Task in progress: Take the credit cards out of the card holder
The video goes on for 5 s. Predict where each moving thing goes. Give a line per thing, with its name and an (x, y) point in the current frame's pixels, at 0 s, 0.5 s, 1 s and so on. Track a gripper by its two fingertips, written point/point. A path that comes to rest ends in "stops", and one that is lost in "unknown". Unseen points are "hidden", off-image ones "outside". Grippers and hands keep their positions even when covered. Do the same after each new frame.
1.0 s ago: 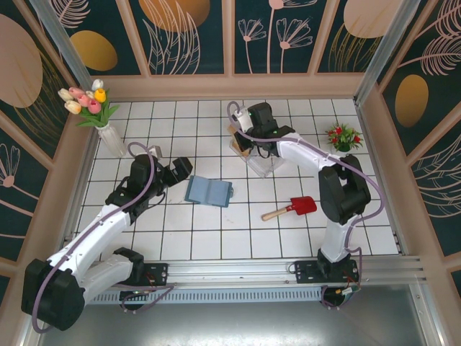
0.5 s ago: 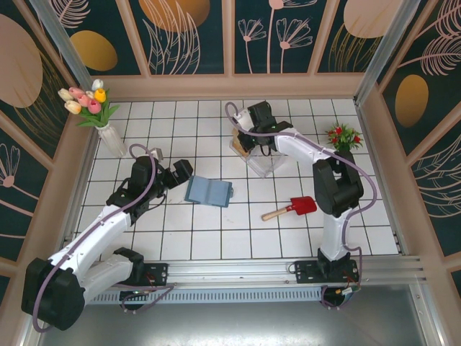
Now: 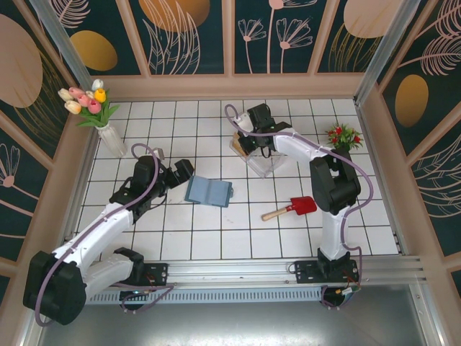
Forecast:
robot's left gripper: (170, 174)/(189, 163) (171, 175)/(190, 164) (171, 175)/(189, 165) (174, 180)/(191, 170) (184, 179)/(192, 175) (191, 187)/(195, 185) (194, 191)/(195, 191) (199, 190)/(199, 189) (200, 190)/(200, 190) (199, 190)/(200, 190) (179, 167)/(196, 159)
robot's right gripper: (254, 139)/(255, 139) (255, 144)/(255, 144) (253, 144)/(256, 141) (254, 137)/(264, 134) (230, 161)/(240, 161) (220, 182)/(230, 182) (231, 185)/(242, 184) (230, 185)/(234, 185) (226, 184)/(227, 184) (226, 180)/(227, 180) (228, 151)/(244, 152)

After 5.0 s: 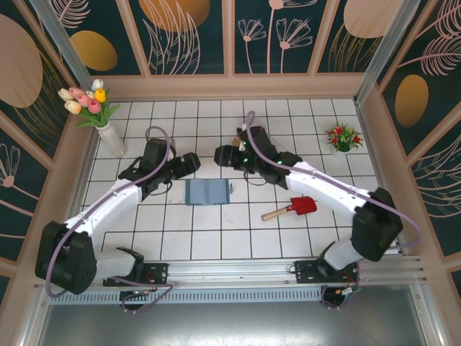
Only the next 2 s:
robot's left gripper: (178, 167)/(196, 159) (133, 157)/(157, 144) (112, 173)/(136, 159) (112, 167)/(138, 157) (123, 161)/(148, 156)
robot's right gripper: (229, 150)/(246, 151) (303, 126)/(331, 135) (339, 158)/(364, 170) (333, 159)/(358, 168) (327, 160)/(352, 167)

